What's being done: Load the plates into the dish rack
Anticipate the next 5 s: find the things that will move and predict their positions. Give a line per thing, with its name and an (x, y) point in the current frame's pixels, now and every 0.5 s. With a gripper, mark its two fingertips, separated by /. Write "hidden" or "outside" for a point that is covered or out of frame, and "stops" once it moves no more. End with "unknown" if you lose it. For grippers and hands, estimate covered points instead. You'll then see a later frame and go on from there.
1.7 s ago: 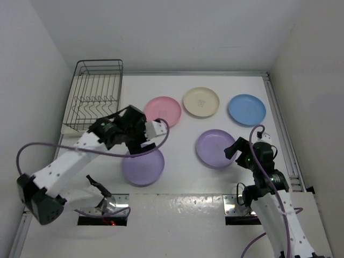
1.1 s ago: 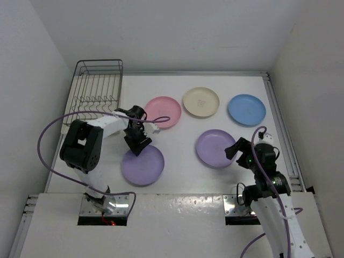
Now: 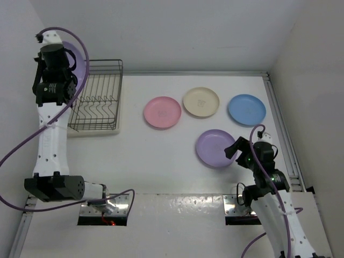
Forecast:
purple plate: (71, 67) (66, 78) (69, 87) (72, 96) (75, 99) stops
purple plate: (217, 148) (217, 148) (217, 148) (217, 148) (217, 148) (217, 148) (198, 148) (177, 150) (148, 136) (116, 115) (84, 93)
robot's left gripper: (47, 73)/(47, 73) (34, 92)/(34, 92) (47, 95)/(47, 95) (54, 100)/(54, 100) (57, 105)/(70, 104) (60, 87)/(82, 87) (135, 109)/(148, 121) (154, 125)/(161, 136) (157, 137)/(157, 137) (98, 83)/(99, 83) (64, 89)/(64, 89)
robot's right gripper: (226, 149)/(242, 157) (226, 151)/(243, 159) (226, 146)/(243, 153) (227, 146)/(244, 153) (225, 148)/(242, 155) (231, 152)/(241, 158) (222, 147)/(223, 147) (193, 145)/(194, 144) (189, 144)/(191, 143) (186, 143)/(204, 138) (186, 140)/(204, 135)

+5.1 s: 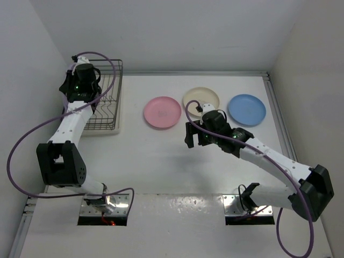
purple plate: (77, 89) (79, 96) (81, 99) stops
blue plate: (247, 110) (247, 110) (247, 110) (247, 110) (245, 108) (243, 103) (196, 130) (169, 144) (152, 132) (109, 84) (94, 85)
robot's left gripper: (62, 89)/(62, 89) (67, 95)/(68, 95) (68, 105)/(79, 105) (63, 84)/(83, 86) (77, 84)/(97, 90) (92, 92)/(110, 99) (139, 103)/(152, 116) (151, 125)/(157, 135) (143, 122)/(143, 122) (86, 81)/(86, 81) (73, 84)/(73, 84)
robot's right gripper: (186, 140)/(204, 135) (186, 140)/(205, 135) (204, 130)/(223, 133) (250, 118)/(263, 133) (256, 116)/(260, 121) (262, 118)/(262, 119) (212, 121)/(213, 121) (186, 137)/(187, 136) (177, 136)/(194, 129) (179, 133)/(198, 128) (177, 130)/(196, 124)

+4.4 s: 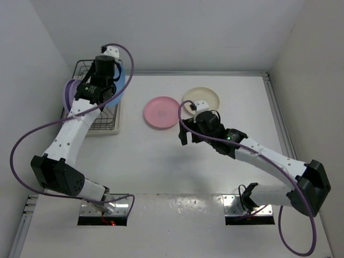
blue plate: (113, 84) (98, 85) (86, 86) (88, 88) (87, 87) (86, 91) (85, 96) (83, 99) stops
robot's left gripper: (97, 80)/(97, 80) (76, 83)/(76, 83) (76, 86)/(76, 86) (78, 85)/(78, 85) (74, 81)/(74, 81) (72, 82)/(72, 82) (75, 95)/(75, 95) (63, 81)/(82, 84) (142, 89)/(156, 99) (144, 107)/(153, 112) (144, 110)/(145, 110)
robot's right gripper: (180, 135)/(198, 129) (176, 128)/(195, 123) (177, 131)/(196, 124) (177, 131)/(196, 124) (178, 130)/(197, 124) (179, 129)/(197, 123) (181, 130)/(200, 124) (184, 128)/(203, 124) (201, 131)/(221, 133) (208, 137)/(228, 139) (207, 136)/(227, 138)

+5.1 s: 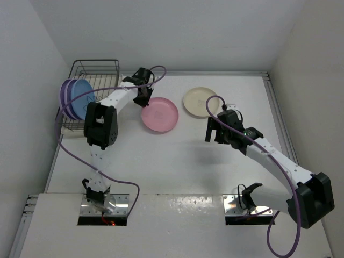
pink plate: (160, 114) (124, 77) (96, 84) (83, 91) (83, 95) (86, 99) stops
robot's left gripper: (144, 106)/(144, 106) (100, 57)/(100, 57) (81, 79)/(81, 79) (78, 85)/(78, 85) (72, 84)/(72, 84) (80, 91)/(80, 91) (77, 82)/(88, 87) (93, 59)/(111, 66) (166, 92)/(179, 99) (179, 99)/(191, 103) (189, 103)/(189, 103)
robot's right gripper: (207, 136)/(227, 138) (208, 133)/(227, 135) (208, 132)/(227, 135) (208, 129)/(227, 131) (208, 128)/(228, 131) (208, 129)/(228, 131) (208, 129)/(228, 131) (209, 130)/(228, 132) (213, 134)/(233, 137) (216, 143)/(236, 146) (217, 146)/(236, 149)

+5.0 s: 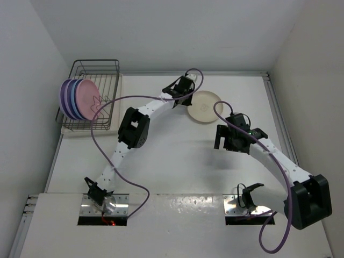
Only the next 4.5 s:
cream plate: (205, 106) (178, 92) (113, 65) (89, 87) (88, 93) (93, 98) stops
robot's left gripper: (189, 103)/(189, 103) (162, 77)/(162, 77) (87, 54)/(87, 54) (74, 79)/(74, 79) (76, 84)/(76, 84) (85, 89)/(85, 89) (70, 76)/(91, 85) (91, 148)/(108, 159) (97, 147)/(113, 158) (99, 147)/(114, 158)
robot's right gripper: (217, 146)/(236, 149) (216, 143)/(235, 146) (208, 138)/(227, 140) (205, 138)/(225, 139) (209, 140)/(228, 142) (209, 140)/(229, 142) (209, 141)/(229, 142) (208, 146)/(227, 146) (210, 154)/(229, 155) (211, 153)/(230, 154)

